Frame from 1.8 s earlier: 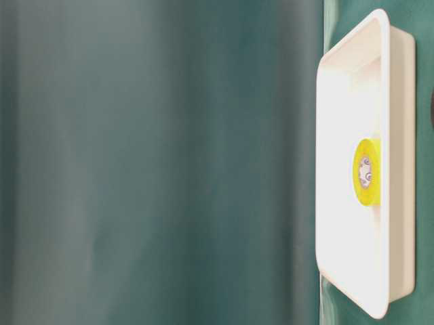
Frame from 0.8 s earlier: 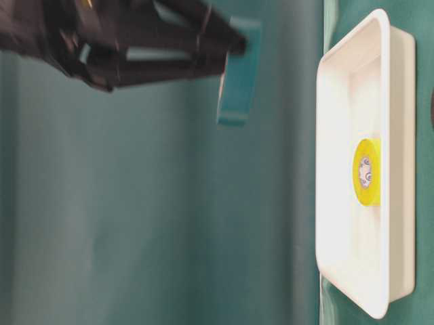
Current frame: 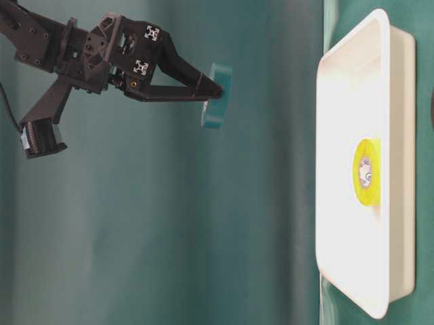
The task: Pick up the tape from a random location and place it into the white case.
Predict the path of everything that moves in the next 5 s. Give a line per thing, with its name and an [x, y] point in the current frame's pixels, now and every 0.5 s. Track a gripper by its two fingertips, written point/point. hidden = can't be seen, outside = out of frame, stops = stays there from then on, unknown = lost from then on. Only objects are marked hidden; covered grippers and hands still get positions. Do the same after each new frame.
teal tape roll: [217, 96] [252, 103] [285, 109] [330, 104] [353, 101] [363, 98] [367, 97] stops
left gripper: [222, 91]/[219, 95] [259, 98]/[256, 101] [295, 106]/[291, 108] [341, 101]/[337, 103] [363, 97]/[358, 100] [369, 94]/[363, 98] [334, 93]/[328, 97] [271, 89]/[265, 93] [214, 74]/[208, 79] [215, 65]/[206, 81] [210, 30]/[196, 68]

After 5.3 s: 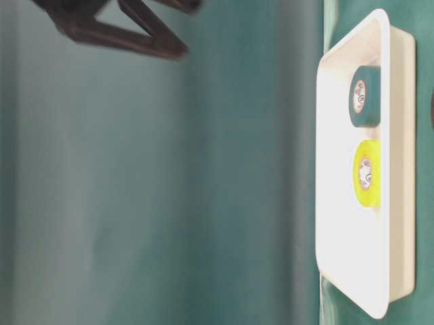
right gripper: outside outside outside outside outside outside outside outside [259, 273]/[300, 323] [287, 259]/[331, 318] [315, 245]/[361, 314]

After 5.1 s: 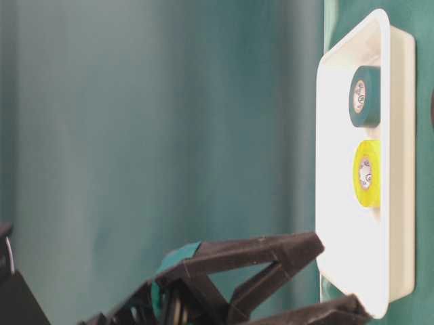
right gripper: [321, 242]/[368, 313] [301, 245]/[339, 316] [297, 245]/[334, 316] [327, 254]/[374, 320] [370, 267]/[425, 324] outside outside outside outside outside outside

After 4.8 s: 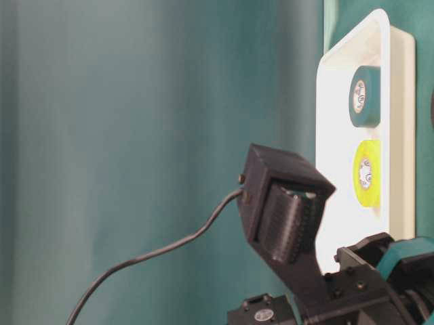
white tape roll: hidden [429, 252] [323, 253] [196, 265] [150, 272] [146, 271] [146, 266] [157, 244] [162, 226] [162, 224] [166, 224]
right gripper: outside [432, 260]/[432, 288] [328, 253]/[361, 282] [195, 267]/[220, 298] [145, 276]/[166, 309] [141, 275]/[162, 308] [141, 269]/[161, 298] [155, 243]/[170, 255] [166, 222]/[174, 223] [168, 217]/[174, 219] [171, 217]/[177, 219]

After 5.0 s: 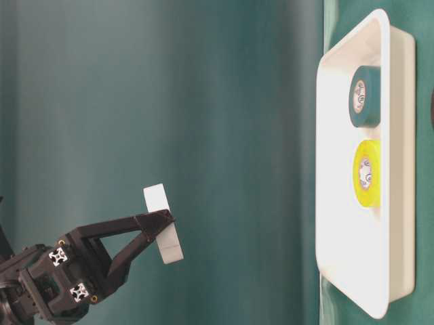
white tape roll: [163, 224] [228, 230] [312, 231] [349, 241] [356, 244] [374, 242] stops
right gripper: [169, 217]/[175, 219] [237, 222]/[244, 224] [326, 223]/[334, 224] [365, 233]/[373, 235] [372, 237]/[380, 239] [366, 232]/[383, 236] [318, 232]/[328, 235] [245, 234]/[251, 239] [211, 232]/[217, 240] [203, 237]/[210, 253] [195, 241]/[202, 266]

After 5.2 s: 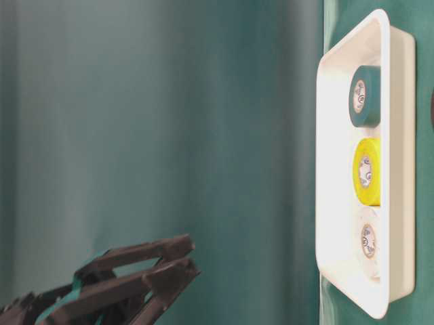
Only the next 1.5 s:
right gripper: [193, 243]/[199, 271] [167, 280]/[168, 309] [182, 317]/[186, 324] outside

